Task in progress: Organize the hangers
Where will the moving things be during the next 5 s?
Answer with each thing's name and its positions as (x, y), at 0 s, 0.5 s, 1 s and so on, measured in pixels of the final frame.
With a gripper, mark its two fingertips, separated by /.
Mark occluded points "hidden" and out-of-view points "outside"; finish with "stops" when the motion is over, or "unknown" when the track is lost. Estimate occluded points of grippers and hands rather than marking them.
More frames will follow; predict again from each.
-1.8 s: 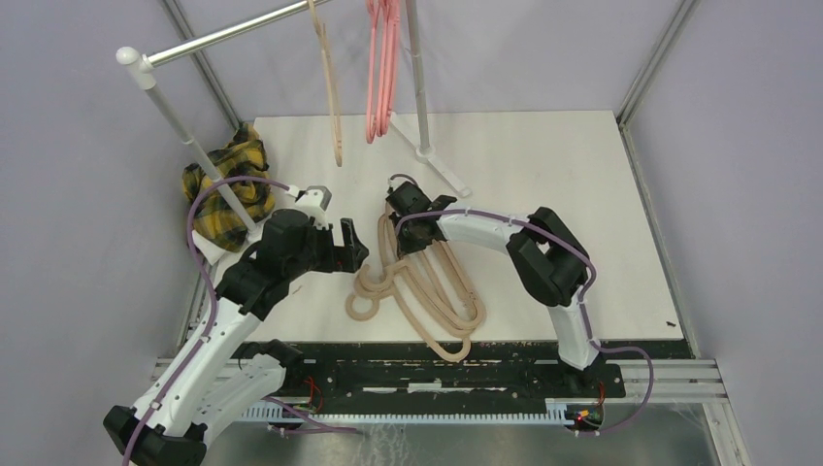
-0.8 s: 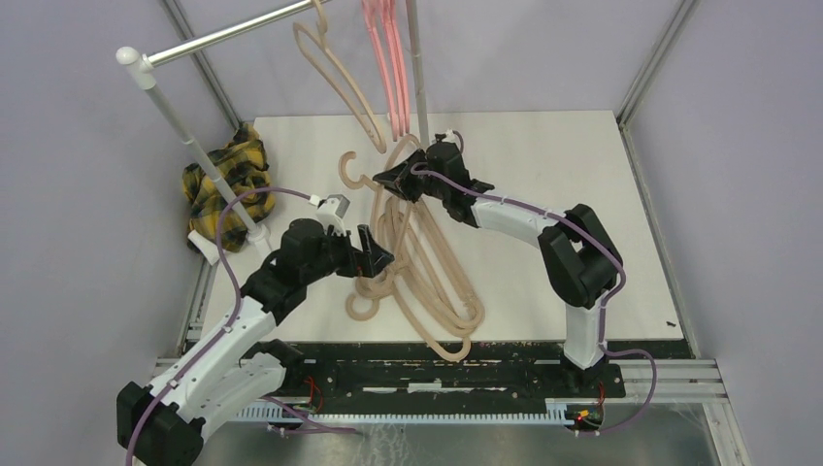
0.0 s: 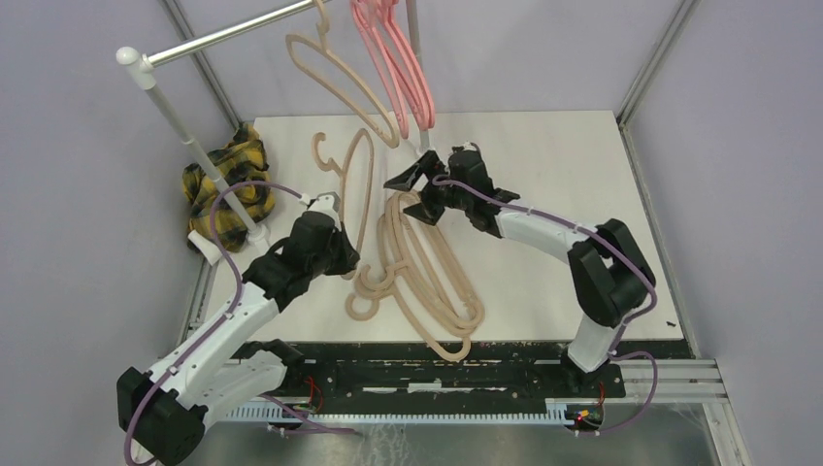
beige hanger: (350, 196) (308, 142) (272, 89) (304, 77) (307, 78) (305, 80) (310, 82) stops
beige hanger: (426, 263) (426, 263) (426, 263) (426, 263) (426, 263) (426, 263) (426, 263) (427, 263) (424, 256) (394, 217) (365, 197)
robot's left gripper: (356, 255)/(356, 255) (311, 237)/(311, 237) (298, 158)/(299, 158) (307, 139)/(308, 139) (316, 146)/(322, 145) (300, 163)/(343, 158) (318, 220)/(355, 224) (320, 240)/(356, 244) (330, 238)/(364, 243) (351, 239)/(381, 246) (362, 254)/(384, 258)
robot's right gripper: (388, 184)/(406, 208) (447, 215)/(480, 223) (461, 232)/(496, 235) (469, 235)/(503, 239) (469, 238)/(504, 243) (461, 241)/(494, 244) (392, 246)/(422, 239) (397, 252)/(405, 250) (407, 239)/(410, 239) (384, 173)/(386, 175) (364, 161)/(364, 164)

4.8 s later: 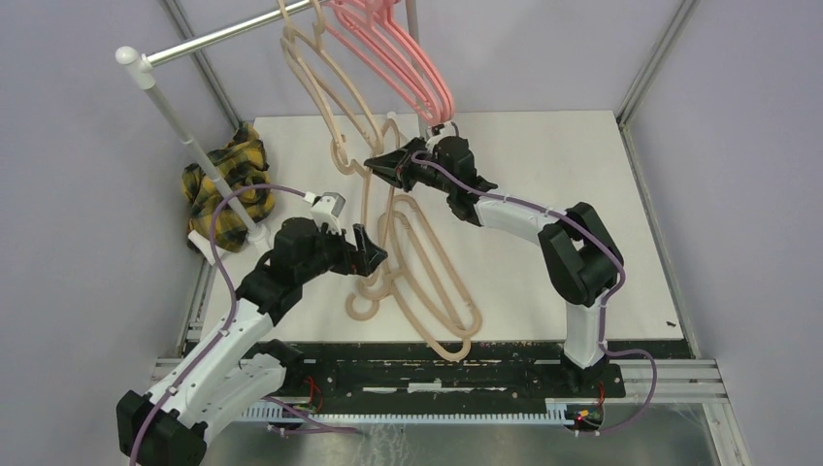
beige hanger: (375, 194) (345, 201) (315, 208) (273, 156) (261, 101) (273, 86) (291, 82) stops
robot's left gripper: (357, 247)/(386, 253) (372, 259)/(373, 259) (335, 268)/(335, 268) (297, 206)/(297, 206) (288, 167)/(289, 167) (296, 150)/(297, 150) (303, 149)/(319, 147) (294, 183)/(336, 180) (312, 240)/(348, 239) (316, 245)/(350, 242) (317, 245)/(351, 242)
robot's right gripper: (367, 165)/(368, 167) (367, 163)/(368, 170) (406, 186)/(425, 208) (438, 207)/(465, 220) (453, 213)/(481, 227) (458, 220)/(485, 235) (459, 221)/(486, 236) (451, 224)/(478, 235) (385, 239)/(410, 236) (389, 254)/(407, 250) (396, 252)/(402, 250)

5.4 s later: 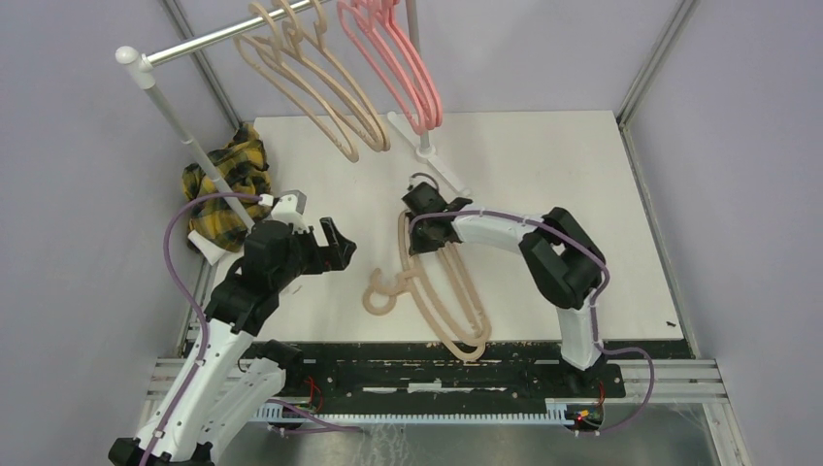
beige hanger: (435, 273) (412, 221) (383, 205) (370, 201) (333, 209) (293, 190) (264, 150) (267, 111) (285, 86) stops
robot's left gripper: (321, 246)/(354, 244) (341, 243)/(372, 245) (368, 259)/(398, 263) (378, 271)/(379, 271) (353, 278)/(353, 278) (315, 243)/(315, 243) (291, 201)/(292, 201) (286, 170)/(287, 170) (297, 152)/(297, 152) (293, 156)/(314, 152) (288, 187)/(329, 179)
robot's right gripper: (416, 250)/(416, 250) (405, 187)/(405, 187) (379, 169)/(379, 169) (383, 169)/(383, 170) (400, 182)/(413, 207) (426, 218)/(453, 231) (451, 246)/(483, 250) (452, 246)/(484, 250) (457, 252)/(489, 257) (458, 253)/(489, 258) (447, 241)/(479, 242)

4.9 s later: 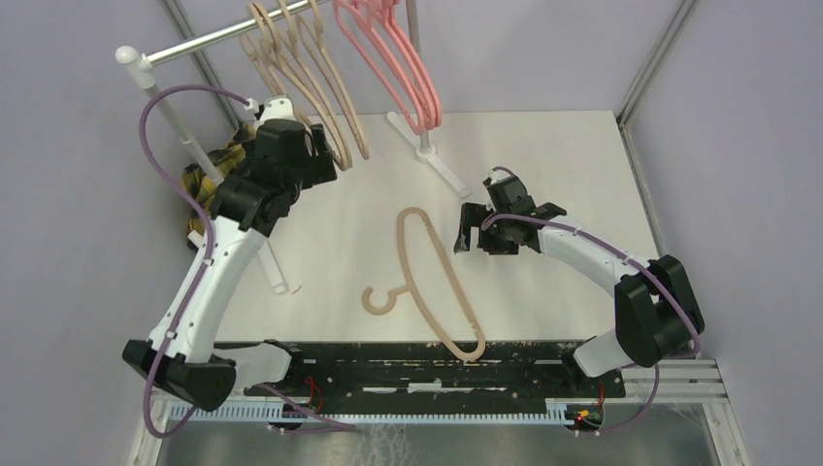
beige hanger: (300, 85) (295, 87) (289, 90) (285, 89) (288, 90) (292, 89) (291, 88) (292, 88) (294, 89) (289, 90) (281, 90)
beige hanger: (292, 88) (284, 89) (277, 90) (276, 90) (279, 90) (282, 90) (282, 90) (281, 91) (281, 92) (275, 93) (266, 93)
beige hanger: (428, 287) (428, 287) (428, 287) (427, 287) (433, 276) (422, 246) (391, 214) (377, 219) (363, 226) (331, 230) (295, 234)
robot's left gripper: (283, 172)/(325, 162) (297, 218)/(336, 214) (304, 237)/(341, 233) (305, 241)/(342, 237) (308, 242)/(344, 239) (337, 251)/(367, 251) (347, 248)/(375, 250) (372, 260)/(393, 264) (368, 277)/(369, 277) (343, 292)/(343, 292) (309, 284)/(310, 284)
robot's right gripper: (455, 249)/(487, 251) (402, 246)/(431, 239) (393, 262)/(415, 255) (391, 261)/(408, 254) (407, 246)/(407, 246) (419, 206)/(419, 206) (394, 168)/(394, 168) (375, 159)/(375, 159) (387, 172)/(398, 196) (427, 193)/(453, 210) (448, 206)/(478, 218)

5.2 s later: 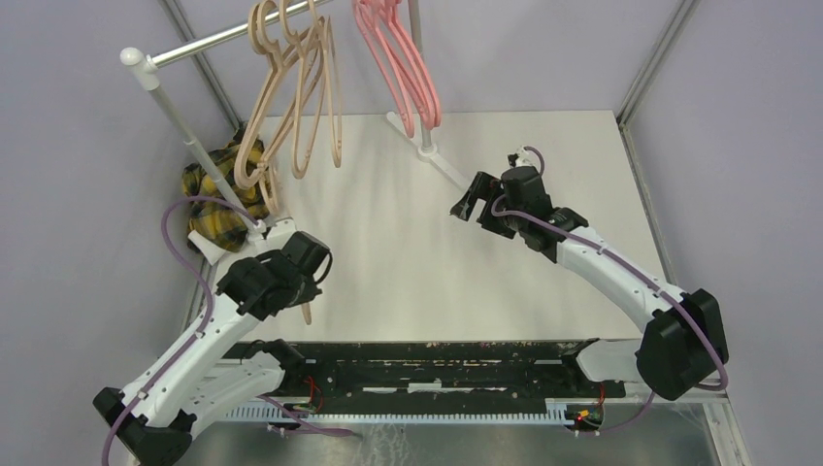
beige hanger: (278, 90) (284, 90) (291, 90) (293, 88) (293, 87) (294, 87) (296, 86) stops
beige hanger: (262, 93) (271, 94) (281, 92) (282, 90) (283, 90) (285, 88) stops
beige hanger: (285, 236) (284, 247) (268, 221) (263, 169) (250, 133) (247, 108) (241, 92) (243, 92) (242, 97) (246, 104) (249, 109)
robot's left gripper: (305, 289)/(305, 289) (311, 309)/(311, 308) (290, 276)/(291, 276) (285, 228)/(285, 228) (274, 187)/(275, 187) (279, 159)/(280, 159) (267, 151)/(267, 151) (263, 174)/(299, 162) (270, 208)/(308, 196) (303, 239)/(339, 230) (320, 260)/(355, 252)
robot's right gripper: (454, 210)/(484, 222) (464, 208)/(494, 221) (467, 214)/(497, 226) (477, 215)/(506, 228) (480, 215)/(510, 229) (481, 218)/(512, 231) (478, 219)/(508, 233) (479, 220)/(509, 233) (489, 229)/(524, 236) (497, 242)/(532, 245) (500, 244)/(536, 247)

